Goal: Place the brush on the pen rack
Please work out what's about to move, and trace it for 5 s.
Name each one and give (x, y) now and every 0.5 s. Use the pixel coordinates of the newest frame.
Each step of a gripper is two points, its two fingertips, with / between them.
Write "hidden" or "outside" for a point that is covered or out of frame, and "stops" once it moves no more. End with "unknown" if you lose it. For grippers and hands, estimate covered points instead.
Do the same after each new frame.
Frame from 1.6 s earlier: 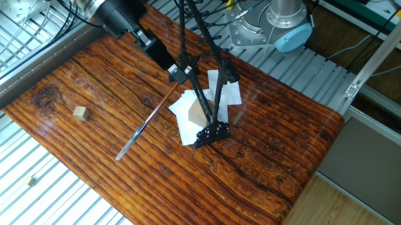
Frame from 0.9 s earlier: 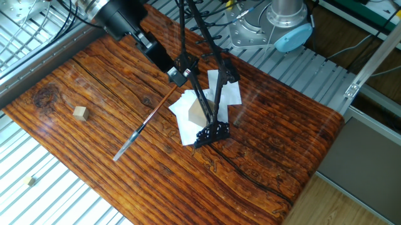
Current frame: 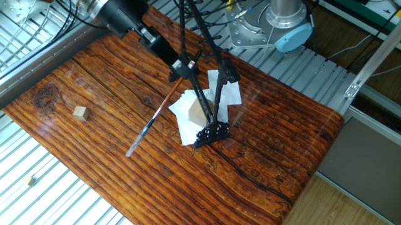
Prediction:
brown calligraphy brush: (158, 112) (154, 116) (151, 120) (148, 124) (148, 124) (153, 120) (151, 122) (145, 126) (129, 136) (91, 153) (92, 145)
gripper: (186, 69)/(185, 69) (185, 70)/(185, 70) (180, 76)/(180, 76) (176, 83)/(176, 83) (178, 82)/(178, 82) (182, 75)/(182, 75) (181, 79)/(181, 79) (178, 84)/(178, 83) (170, 90)/(170, 90) (133, 115)/(133, 115) (115, 118)/(115, 118)

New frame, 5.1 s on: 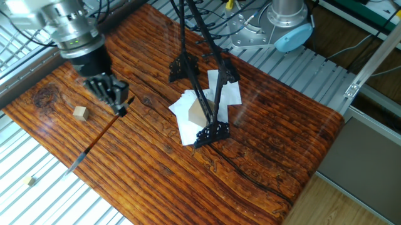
brown calligraphy brush: (94, 142) (94, 143) (95, 143) (96, 144) (102, 151) (104, 153) (104, 152) stops
gripper: (120, 114)/(119, 114) (123, 108)/(123, 108) (125, 113)/(124, 113) (120, 118)/(119, 118) (122, 119)/(116, 118) (124, 121)/(118, 119) (119, 123)/(114, 122) (114, 112)/(111, 111) (109, 101)/(109, 101) (117, 101)/(117, 101) (129, 102)/(129, 102)

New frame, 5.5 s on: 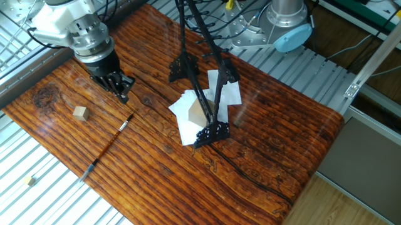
gripper: (126, 101)/(125, 101) (121, 101)/(121, 101) (122, 98)/(122, 98) (120, 98)/(120, 98) (118, 97)/(118, 97) (120, 98)/(120, 98) (126, 101)/(126, 101) (131, 105)/(131, 104) (130, 106)/(128, 106) (133, 110)/(129, 108) (133, 112)/(129, 111)

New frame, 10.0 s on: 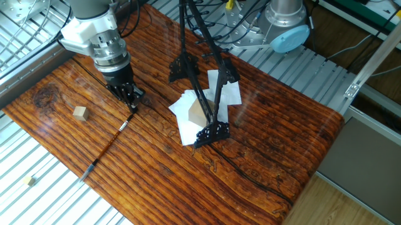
brown calligraphy brush: (105, 149) (105, 149) (105, 149) (105, 149) (105, 149) (105, 149) (101, 146) (99, 144) (99, 142) (98, 139) (97, 136)
gripper: (135, 111)/(134, 111) (135, 111)/(132, 110) (136, 112)/(132, 111) (137, 112)/(132, 111) (136, 112)/(131, 111) (135, 113)/(132, 112) (133, 112)/(133, 112) (134, 111)/(134, 111) (134, 107)/(133, 107) (132, 103)/(131, 103) (127, 98)/(127, 98)

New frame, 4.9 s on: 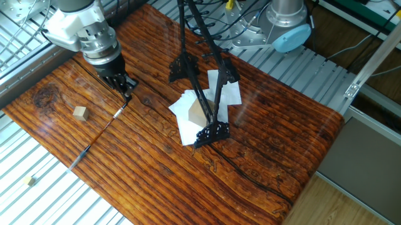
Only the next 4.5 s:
brown calligraphy brush: (97, 136) (95, 134) (94, 134) (94, 133) (96, 132) (98, 130) (100, 128) (100, 126) (99, 127) (98, 129)
gripper: (128, 99)/(128, 99) (123, 95)/(123, 95) (120, 93)/(120, 93) (120, 92)/(120, 91) (123, 89)/(123, 89) (125, 87)/(125, 87) (126, 86)/(126, 86) (125, 82)/(124, 82) (121, 86)/(121, 85) (122, 87)/(122, 87)

